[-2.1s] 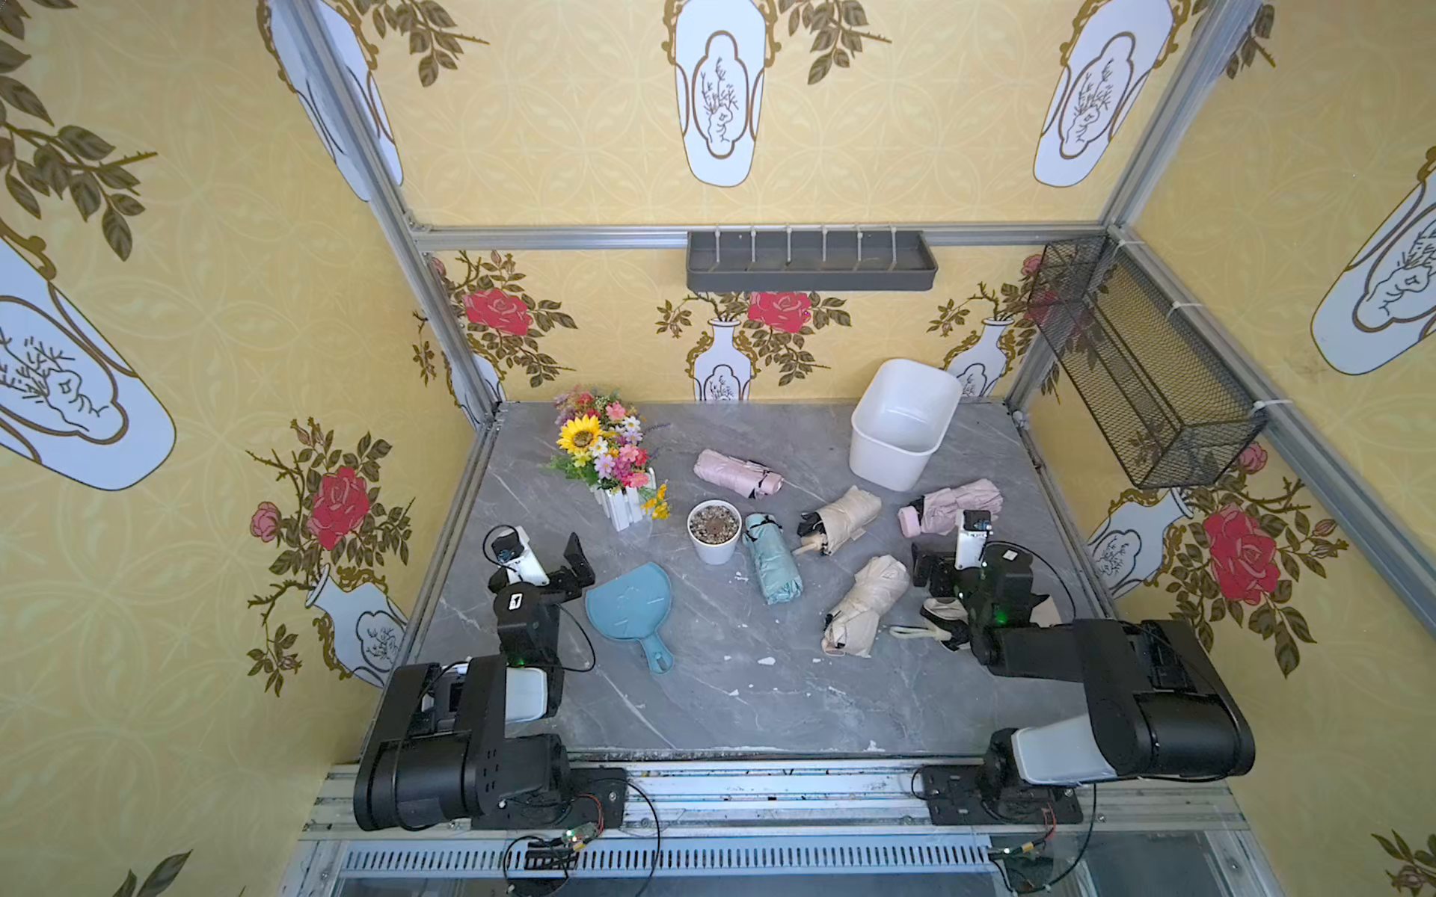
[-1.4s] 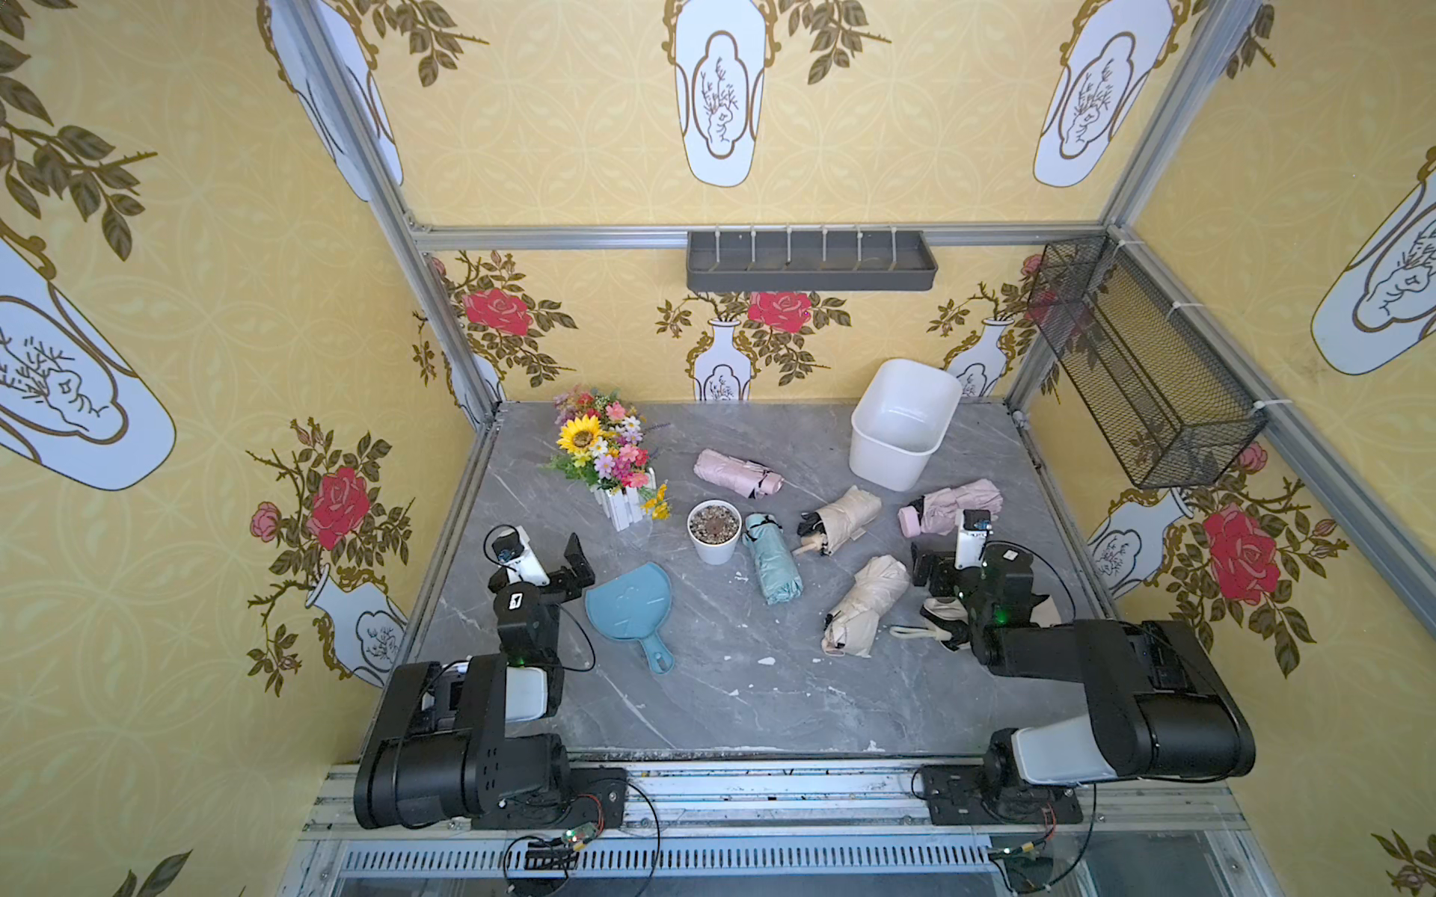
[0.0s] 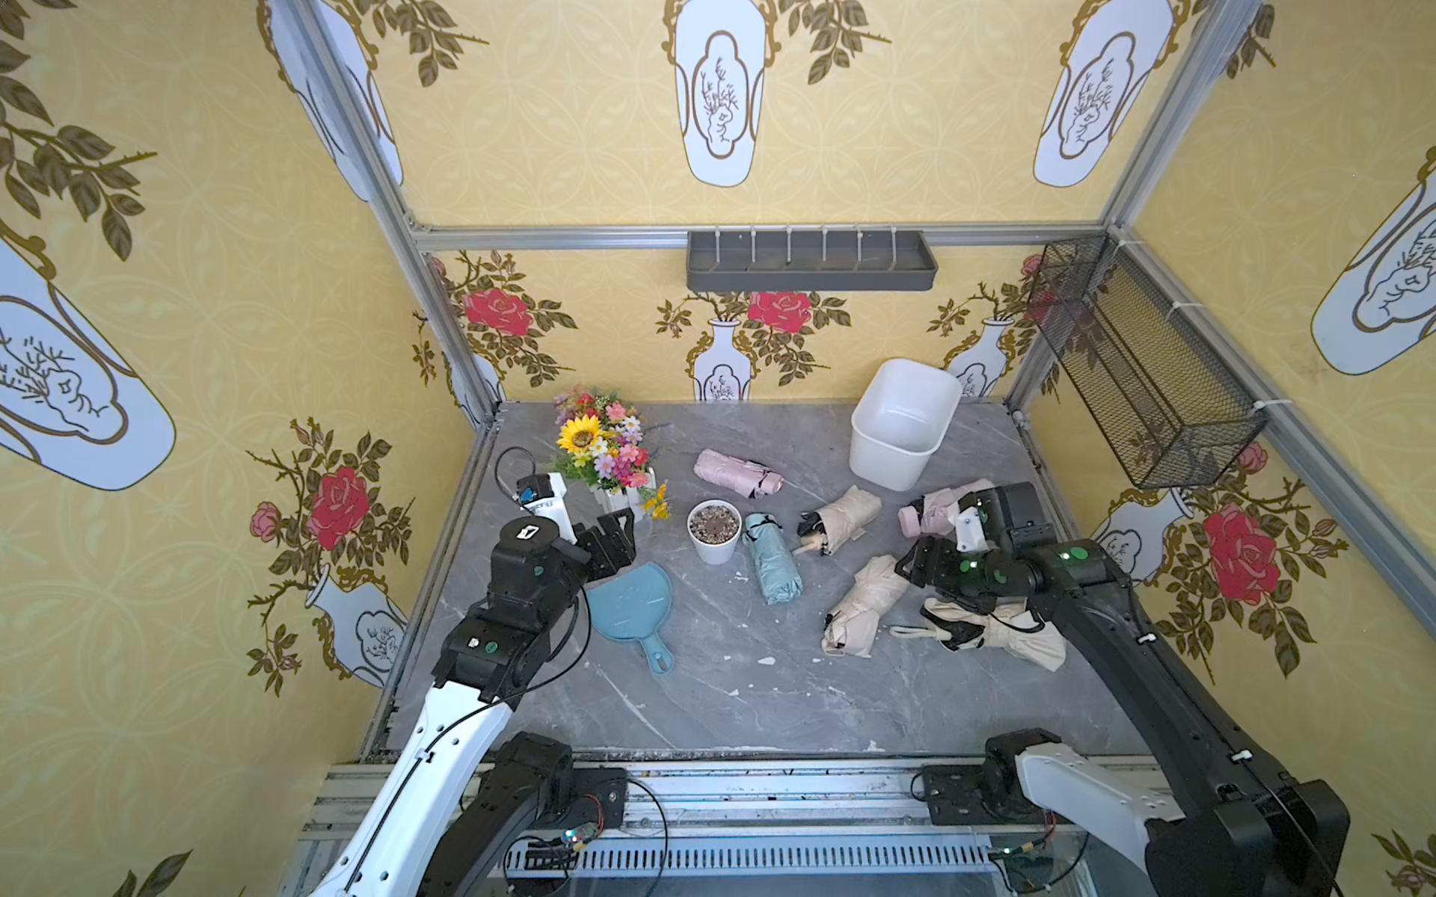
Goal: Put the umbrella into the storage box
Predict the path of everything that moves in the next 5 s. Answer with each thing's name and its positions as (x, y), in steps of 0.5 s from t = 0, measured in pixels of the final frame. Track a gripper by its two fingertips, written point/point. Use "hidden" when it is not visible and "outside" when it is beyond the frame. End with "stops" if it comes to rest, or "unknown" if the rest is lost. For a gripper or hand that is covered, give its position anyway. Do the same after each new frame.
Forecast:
cream umbrella with black lining: (994, 628) (994, 628) (994, 628) (994, 628) (988, 624) (976, 576) (963, 516) (950, 456) (933, 424) (915, 399) (904, 410)
robot's left gripper: (585, 527)/(631, 513) (623, 533)/(669, 523) (642, 525)/(689, 517) (654, 535)/(699, 529) (667, 526)/(712, 520) (695, 519)/(740, 516) (704, 514)/(749, 513) (704, 505)/(752, 506) (708, 519)/(755, 520) (705, 526)/(752, 527) (700, 532)/(747, 531)
robot's right gripper: (897, 569)/(936, 588) (884, 583)/(918, 609) (949, 564)/(986, 606) (994, 604)/(1018, 654) (979, 614)/(997, 660) (985, 617)/(994, 633) (1000, 580)/(1010, 593) (949, 471)/(960, 479) (933, 387)/(944, 392) (921, 388)/(931, 391) (894, 415)/(903, 417)

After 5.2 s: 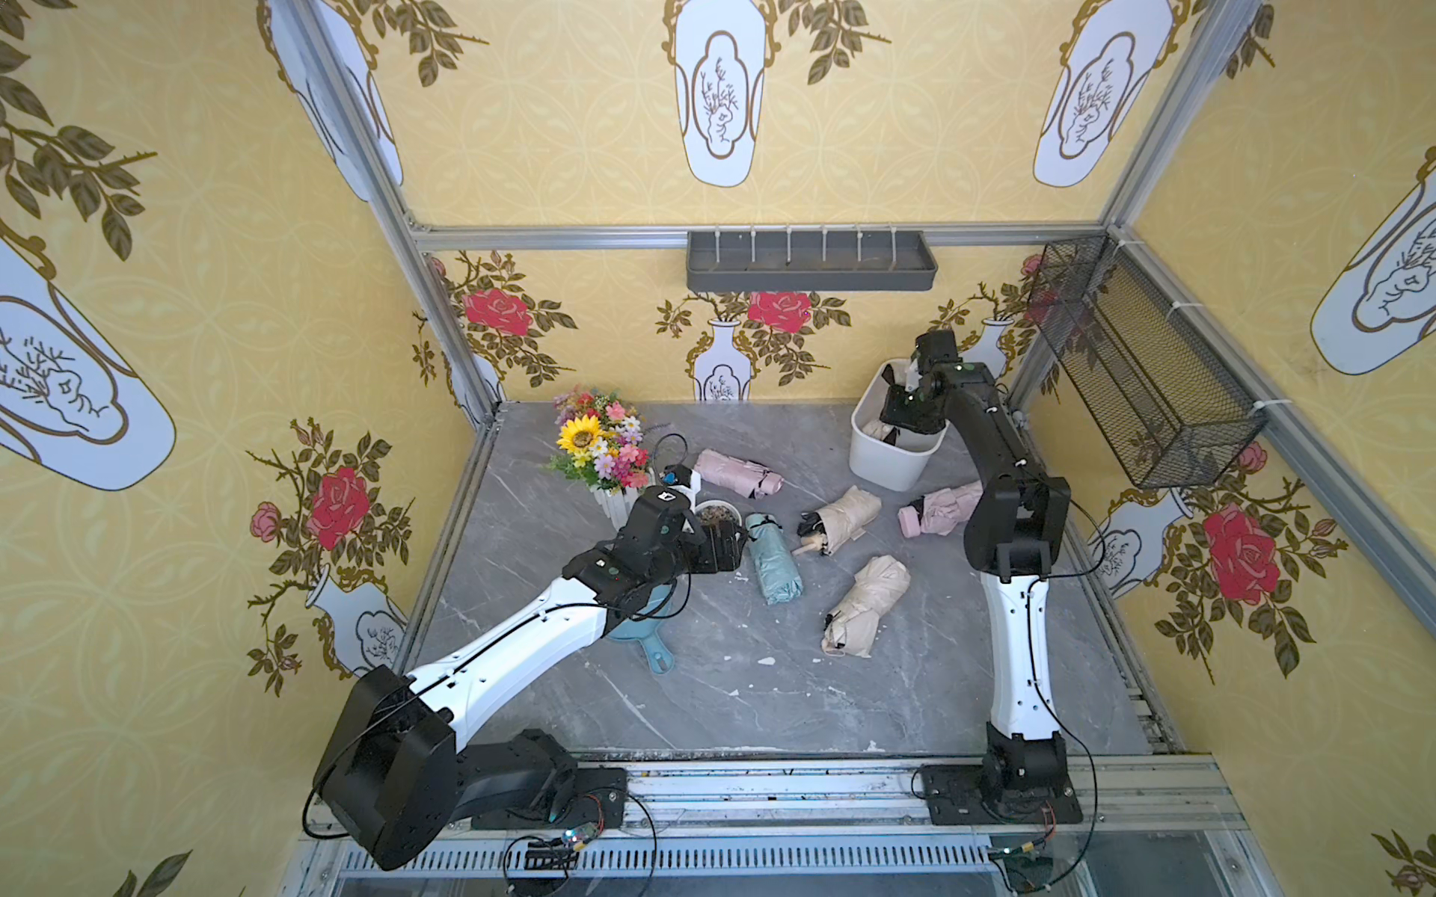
cream umbrella with black lining: (900, 415) (896, 417) (893, 419) (889, 421) (885, 423) (886, 430) (899, 451) stops
white storage box: (904, 424) (903, 424) (902, 424) (900, 427) (897, 430) (900, 437) (914, 457) stops
robot's left gripper: (698, 536)/(746, 534) (699, 535)/(746, 532) (705, 531)/(752, 529) (713, 536)/(760, 534) (720, 537)/(767, 531) (722, 540)/(770, 534) (724, 537)/(772, 532) (726, 537)/(775, 533) (743, 553)/(792, 554) (746, 560)/(795, 562) (756, 555)/(805, 557)
robot's right gripper: (883, 416)/(904, 422) (887, 394)/(917, 403) (900, 430)/(923, 440) (935, 432)/(958, 446) (922, 443)/(938, 453) (937, 464)/(941, 466) (955, 488)/(959, 490) (952, 475)/(987, 489) (986, 515)/(1037, 551) (981, 530)/(1006, 557) (970, 511)/(989, 543)

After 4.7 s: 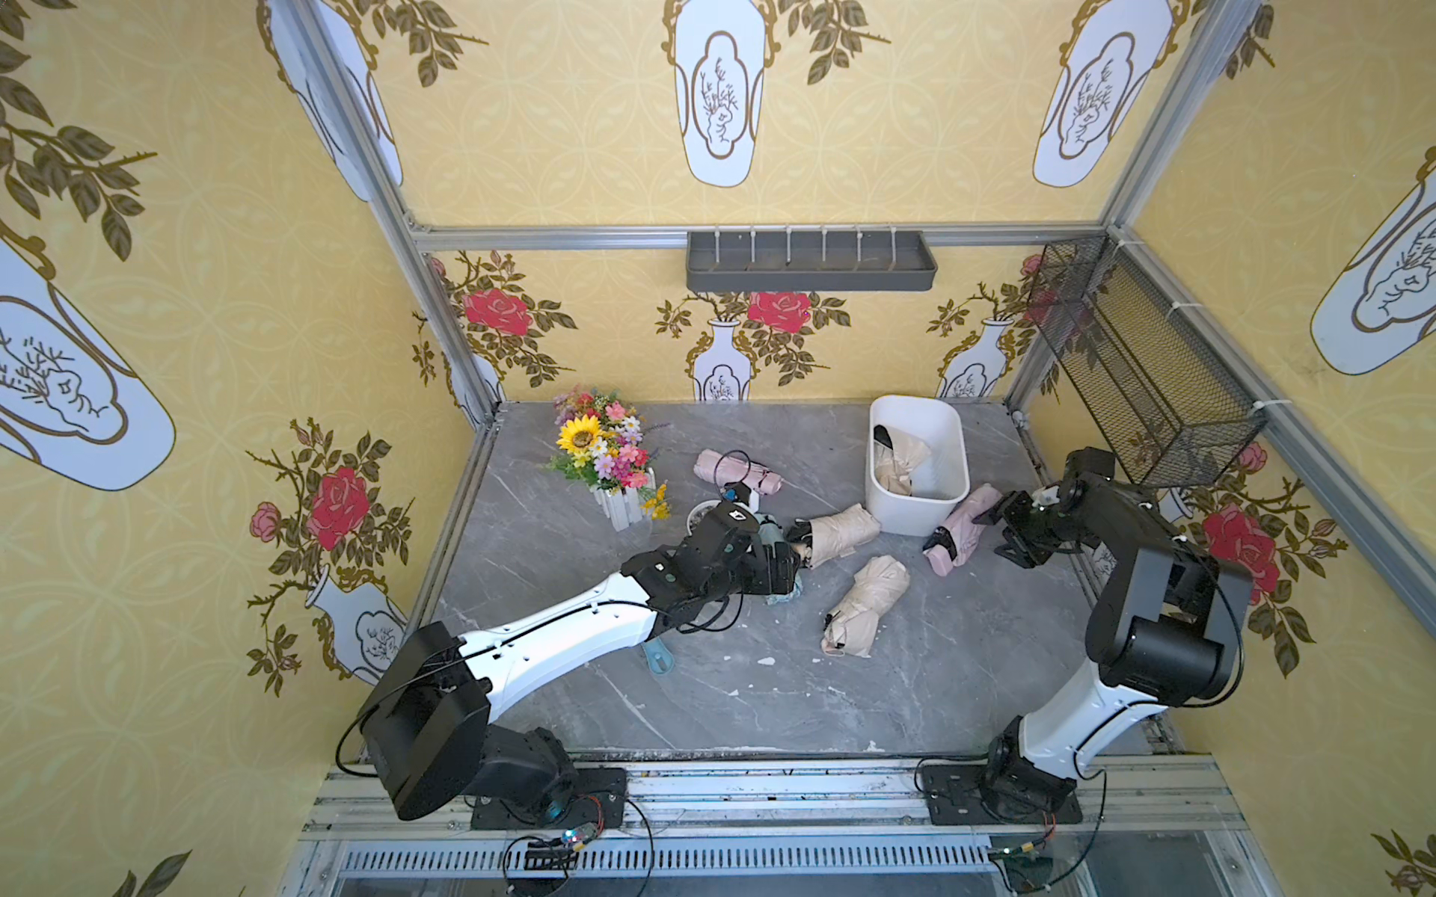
pink folded umbrella: (965, 529) (965, 529) (968, 529) (984, 553) (1001, 534) (969, 448) (931, 447) (922, 460) stops
robot's left gripper: (749, 558)/(799, 560) (757, 555)/(806, 556) (759, 555)/(807, 552) (744, 562)/(791, 556) (735, 567)/(784, 563) (739, 570)/(788, 569) (741, 577)/(791, 579) (739, 574)/(789, 576) (737, 570)/(787, 568) (732, 575)/(782, 570) (783, 574)/(831, 577)
robot's right gripper: (976, 521)/(996, 549) (963, 510)/(980, 543) (962, 518)/(972, 535) (982, 547)/(994, 560) (993, 529)/(1008, 541) (958, 441)/(975, 447) (919, 433)/(935, 436) (903, 458)/(934, 461) (910, 431)/(950, 436) (918, 451)/(944, 457) (921, 504)/(951, 516)

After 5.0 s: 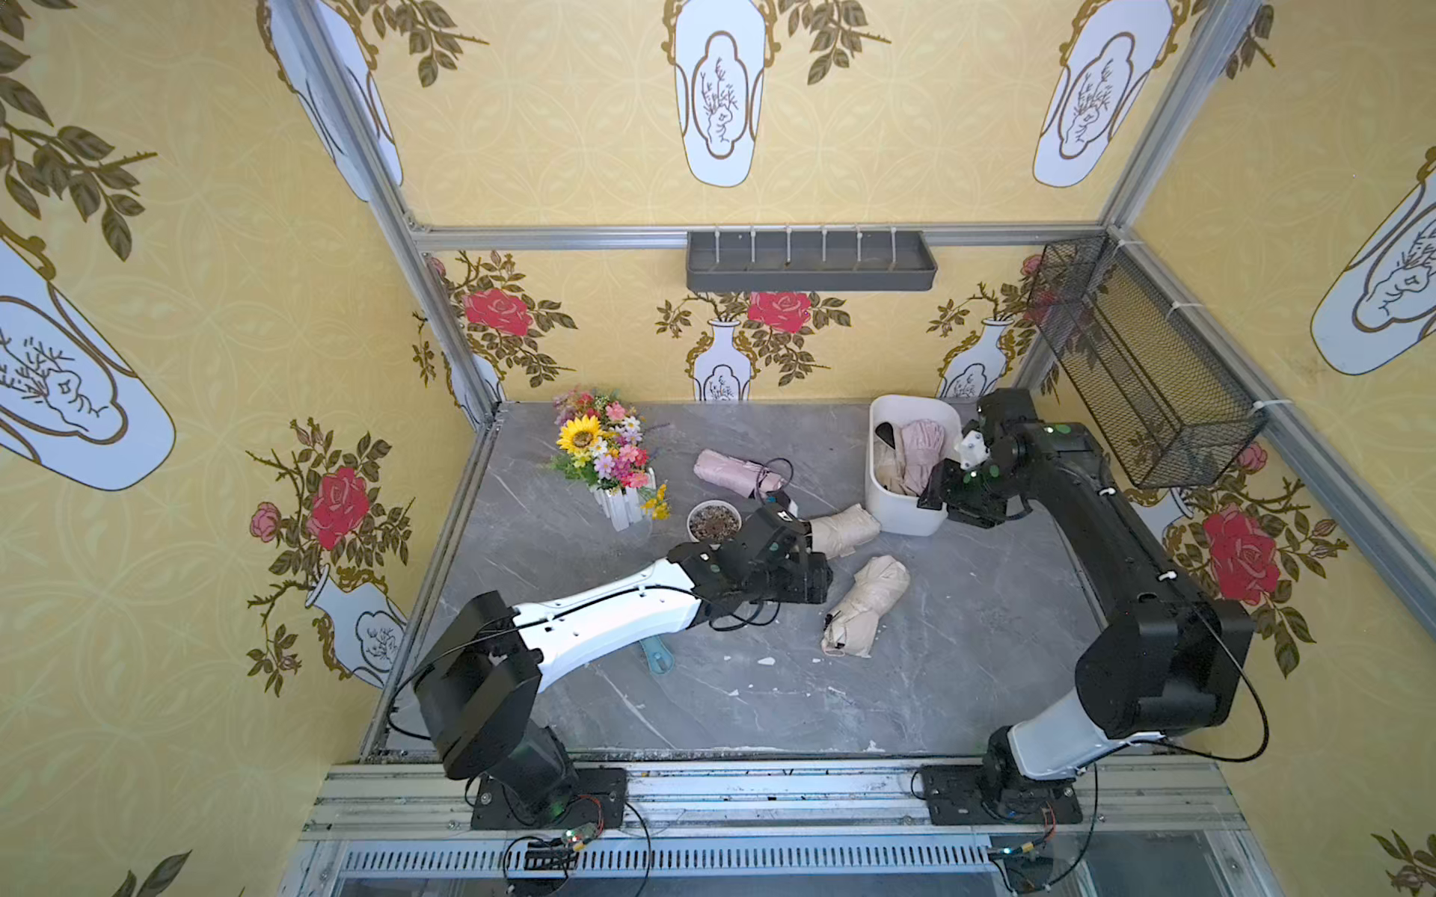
beige folded umbrella: (866, 605) (866, 605) (867, 606) (870, 610) (877, 597) (836, 502) (831, 468) (839, 464) (845, 464) (862, 459) (903, 432)
robot's left gripper: (783, 574)/(831, 576) (828, 590)/(877, 608) (843, 603)/(888, 623) (855, 623)/(879, 634) (859, 610)/(882, 619) (821, 517)/(840, 516) (821, 489)/(835, 483) (832, 486)/(843, 481) (833, 486)/(845, 479) (782, 491)/(808, 478) (716, 514)/(755, 505)
robot's right gripper: (921, 504)/(951, 516) (958, 528)/(987, 549) (951, 529)/(979, 552) (953, 525)/(980, 549) (955, 520)/(980, 543) (950, 495)/(969, 518) (870, 469)/(885, 490) (847, 448)/(860, 473) (838, 452)/(843, 461) (859, 448)/(869, 458) (904, 411)/(919, 419)

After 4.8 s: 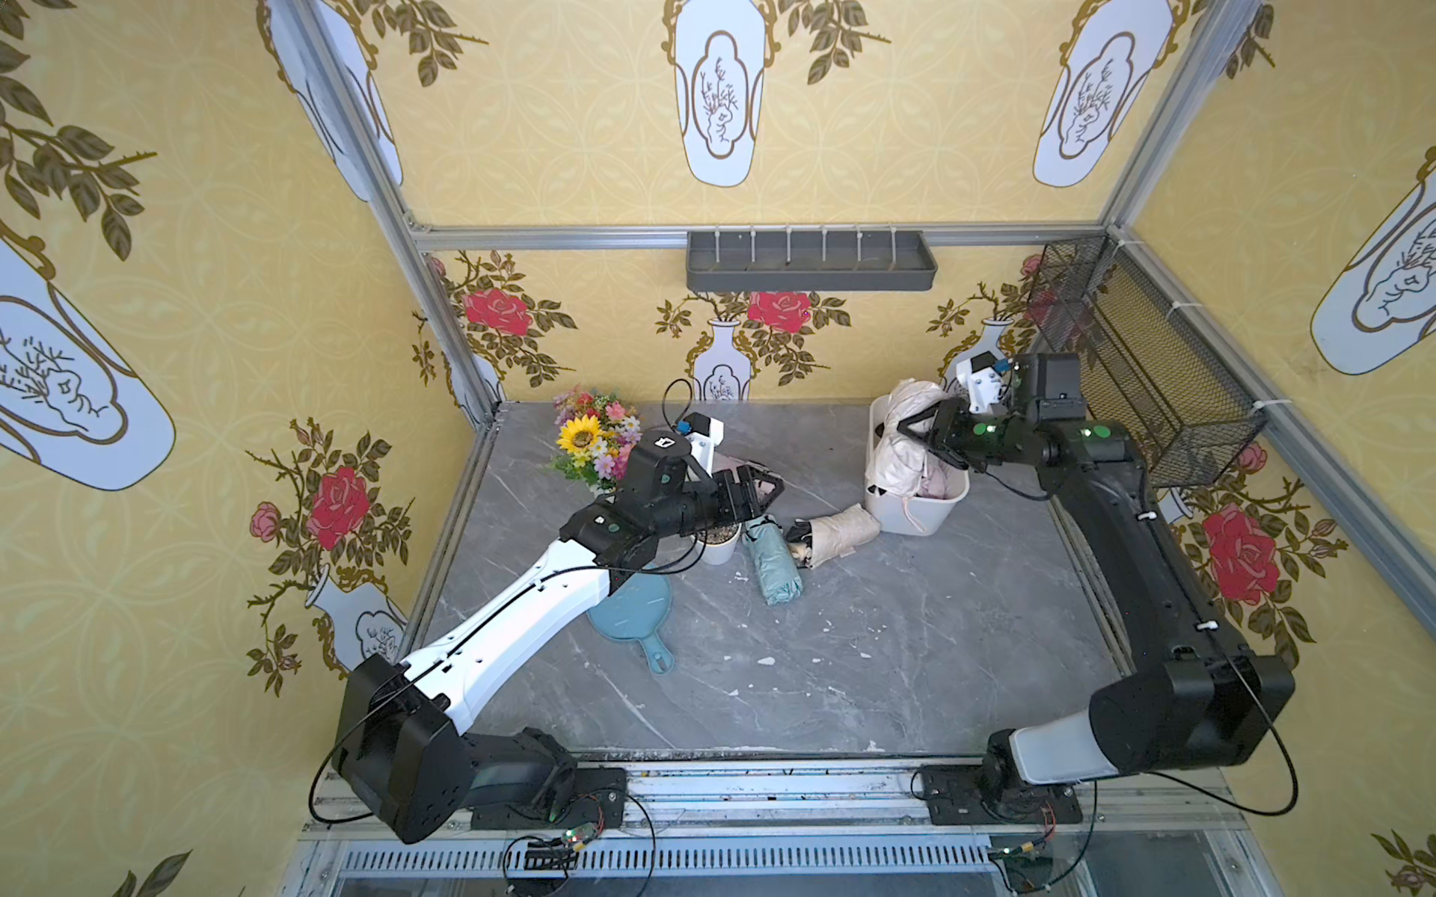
robot's left gripper: (748, 496)/(782, 486) (701, 513)/(741, 503) (690, 525)/(731, 514) (698, 533)/(739, 523) (700, 532)/(741, 520) (714, 546)/(755, 532) (749, 573)/(791, 558) (747, 578)/(787, 566) (756, 579)/(793, 568) (767, 577)/(786, 571) (764, 560)/(783, 553)
robot's right gripper: (899, 427)/(913, 437) (901, 401)/(917, 408) (895, 421)/(912, 427) (879, 453)/(895, 456) (877, 430)/(910, 436) (908, 435)/(946, 443) (889, 500)/(925, 510) (887, 501)/(923, 513) (887, 496)/(923, 508) (887, 500)/(921, 512) (892, 521)/(926, 534)

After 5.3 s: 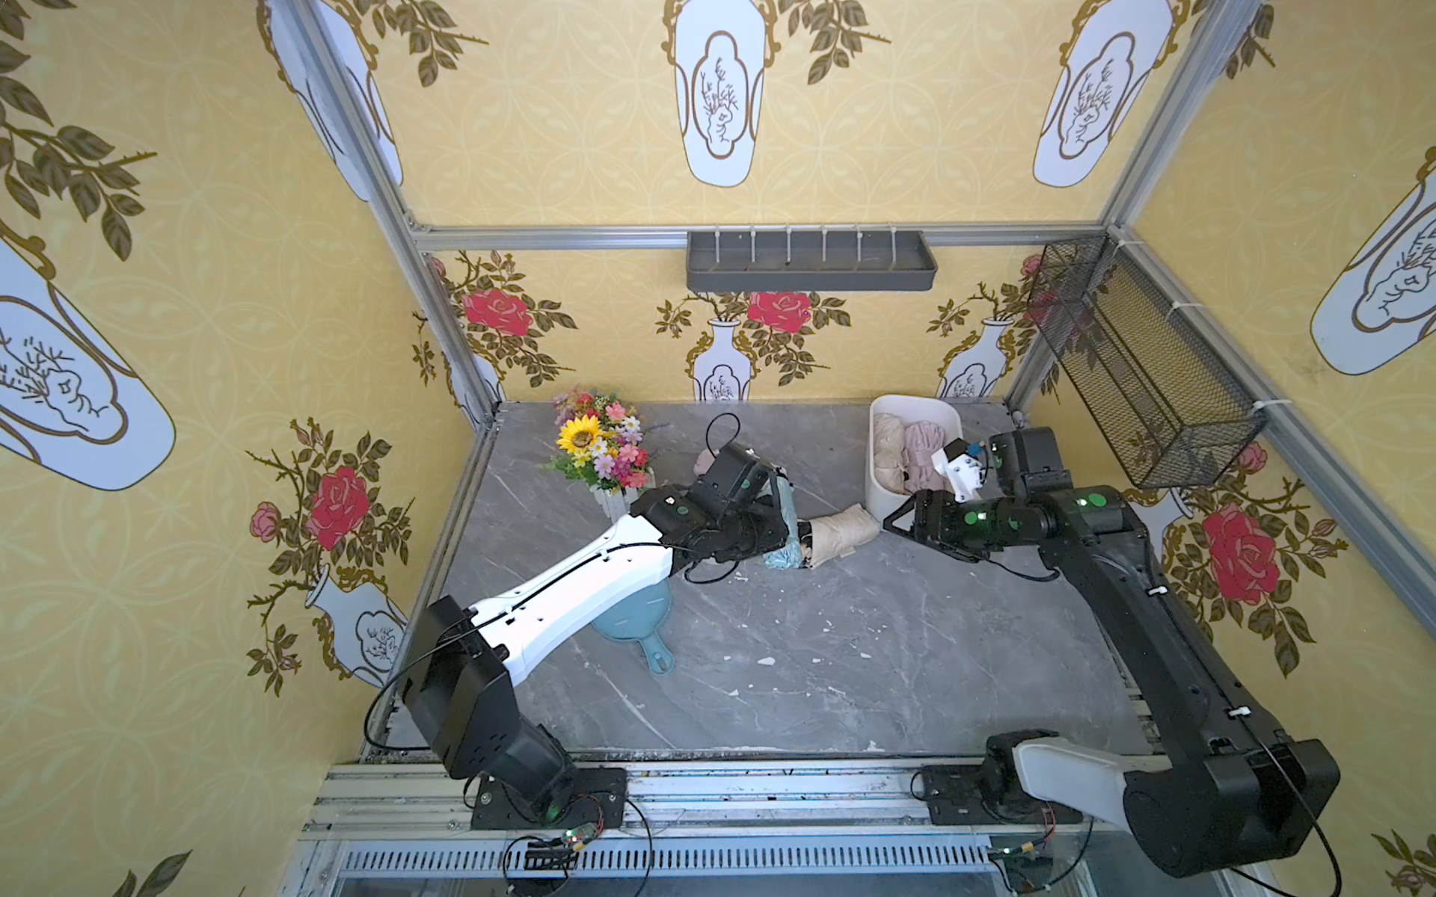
light blue folded umbrella: (776, 518) (785, 489) (823, 489) (850, 493) (869, 477) (895, 454) (926, 443) (920, 457) stops
robot's left gripper: (768, 536)/(786, 530) (777, 511)/(793, 507) (813, 507)/(825, 503) (837, 519)/(848, 516) (786, 517)/(814, 508) (749, 520)/(789, 512) (752, 522)/(794, 520) (767, 532)/(807, 532) (776, 527)/(816, 527) (778, 535)/(817, 548) (793, 522)/(828, 550)
robot's right gripper: (885, 524)/(917, 538) (865, 499)/(883, 515) (845, 481)/(855, 496) (843, 483)/(848, 491) (854, 468)/(861, 474) (886, 445)/(901, 449) (916, 436)/(933, 438) (911, 461)/(928, 462) (910, 436)/(946, 439) (918, 456)/(957, 464) (914, 488)/(952, 500)

